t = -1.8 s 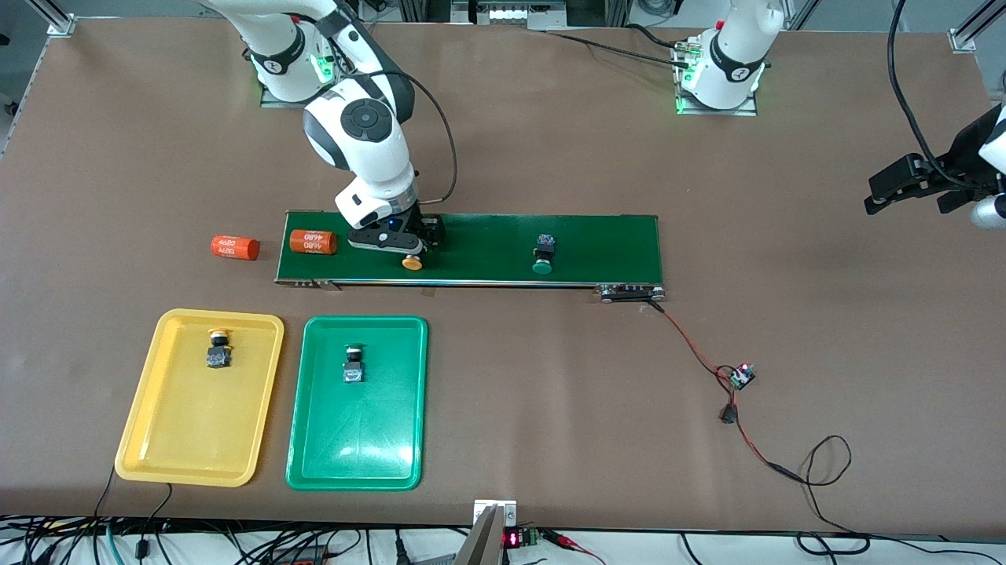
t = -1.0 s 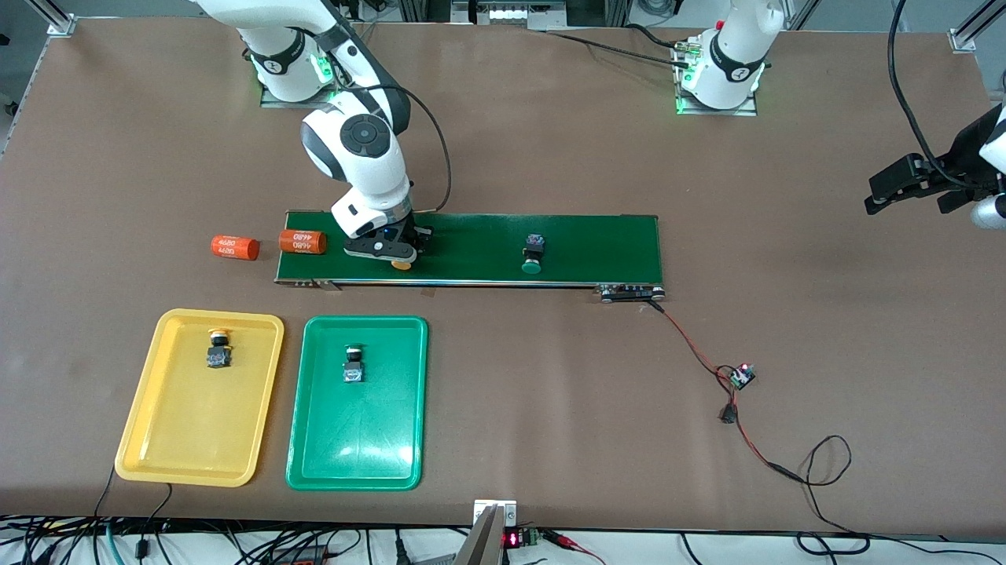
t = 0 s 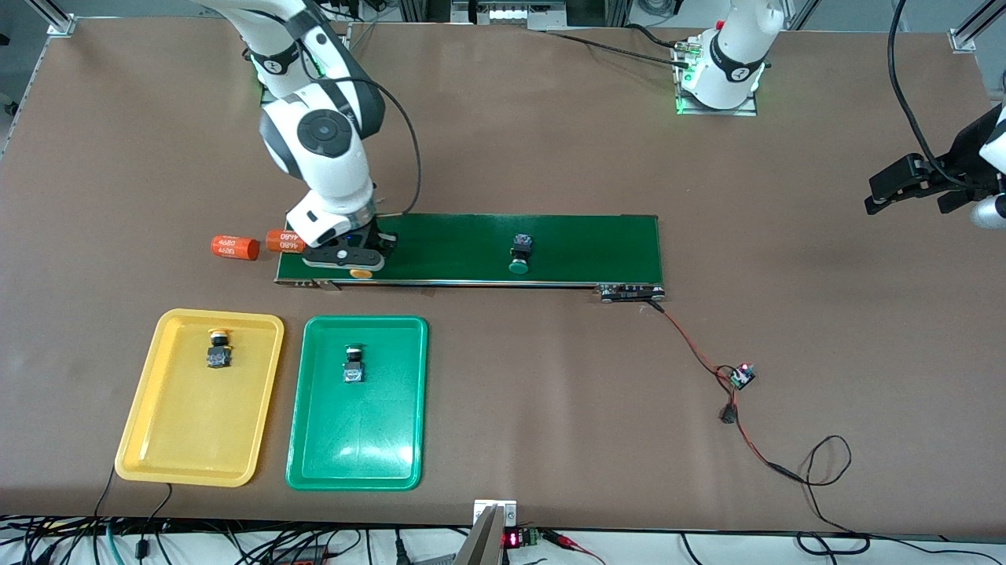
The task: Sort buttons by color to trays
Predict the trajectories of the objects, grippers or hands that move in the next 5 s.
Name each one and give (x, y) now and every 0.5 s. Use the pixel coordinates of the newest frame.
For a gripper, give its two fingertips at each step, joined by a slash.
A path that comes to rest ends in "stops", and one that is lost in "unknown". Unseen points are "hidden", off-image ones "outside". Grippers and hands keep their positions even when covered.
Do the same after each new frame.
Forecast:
yellow push button: (363, 264) (277, 283) (229, 311) (229, 338) (234, 353) (247, 359) stops
green push button: (520, 254) (513, 254) (507, 254) (501, 254) (495, 254) (489, 254) (481, 254) (475, 254) (469, 254) (462, 254) (455, 254)
orange cylinder: (289, 242) (284, 242) (267, 247) (264, 231) (270, 224) (275, 221) stops
robot's right gripper: (354, 263)/(373, 264) (270, 283)/(291, 281) (219, 313)/(241, 309) (219, 342)/(239, 337) (228, 356)/(248, 351) (224, 363)/(256, 355) (217, 348)/(251, 343) (256, 306)/(290, 306) (286, 285)/(332, 289) (342, 262)/(387, 270) (365, 249)/(407, 261)

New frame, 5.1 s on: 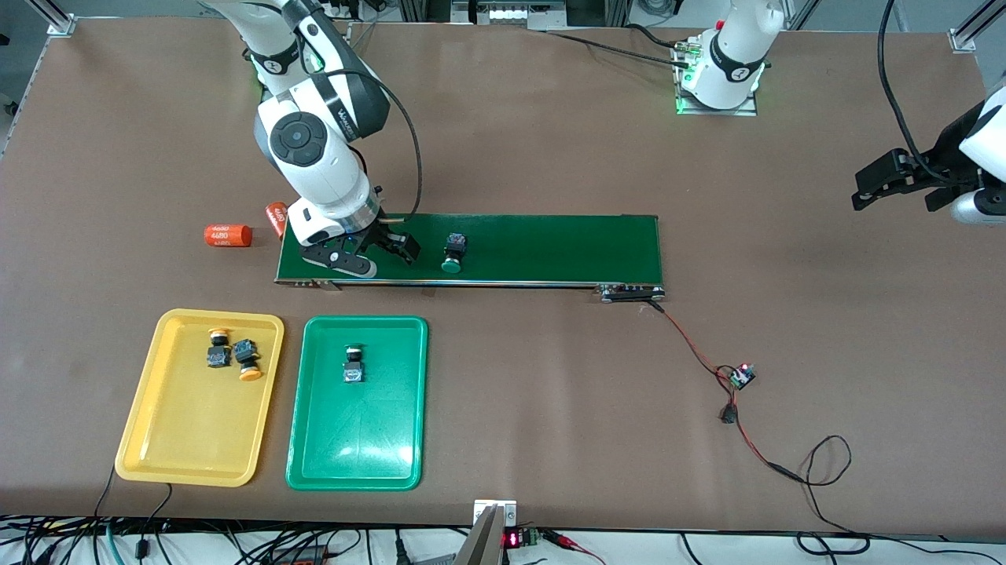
green push button: (454, 254) (447, 254) (440, 254) (434, 254) (427, 254) (420, 254) (414, 254) (406, 255) (392, 258) (367, 264) (337, 291)
robot's right gripper: (365, 249)/(407, 261) (380, 245)/(422, 253) (380, 246)/(423, 252) (387, 245)/(429, 251) (389, 245)/(431, 251) (392, 249)/(433, 255) (393, 252)/(432, 257) (399, 257)/(420, 260) (399, 262)/(414, 264) (374, 273)/(390, 273) (335, 306)/(352, 305)

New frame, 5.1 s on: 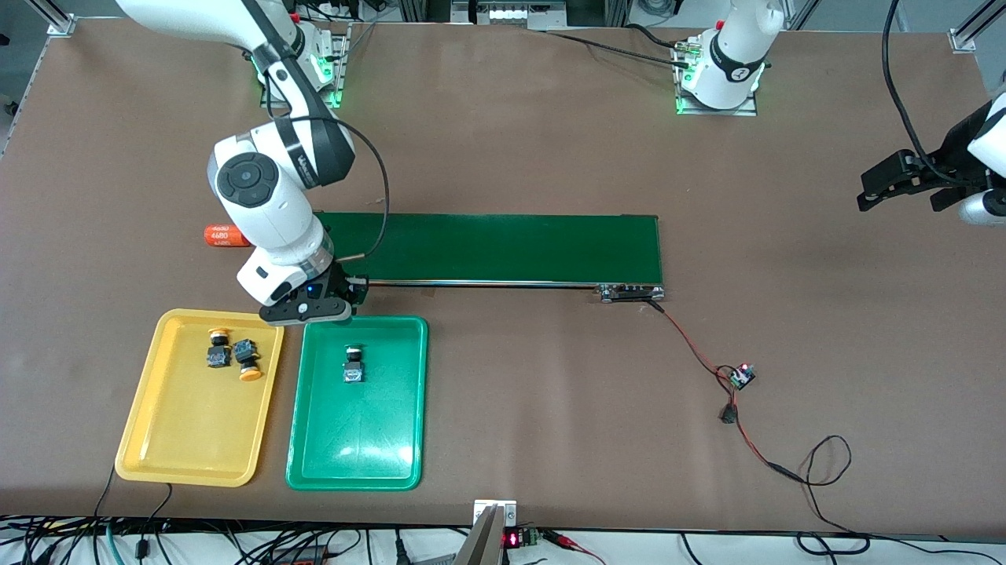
green push button: (332, 297) (319, 328) (311, 348) (321, 363) (335, 375) stops
robot's left gripper: (861, 205)/(928, 205) (861, 205)/(928, 206) (861, 205)/(928, 206) (861, 205)/(928, 206) (861, 205)/(928, 206) (861, 205)/(928, 206) (851, 210)/(917, 210) (844, 206)/(908, 207) (842, 203)/(906, 204) stops
robot's right gripper: (334, 312)/(351, 311) (314, 348)/(331, 346) (302, 372)/(318, 369) (313, 377)/(330, 374) (302, 380)/(344, 371) (270, 359)/(317, 354) (212, 307)/(264, 309) (120, 254)/(175, 258) (47, 193)/(108, 197) (66, 186)/(124, 189) (75, 194)/(133, 195)

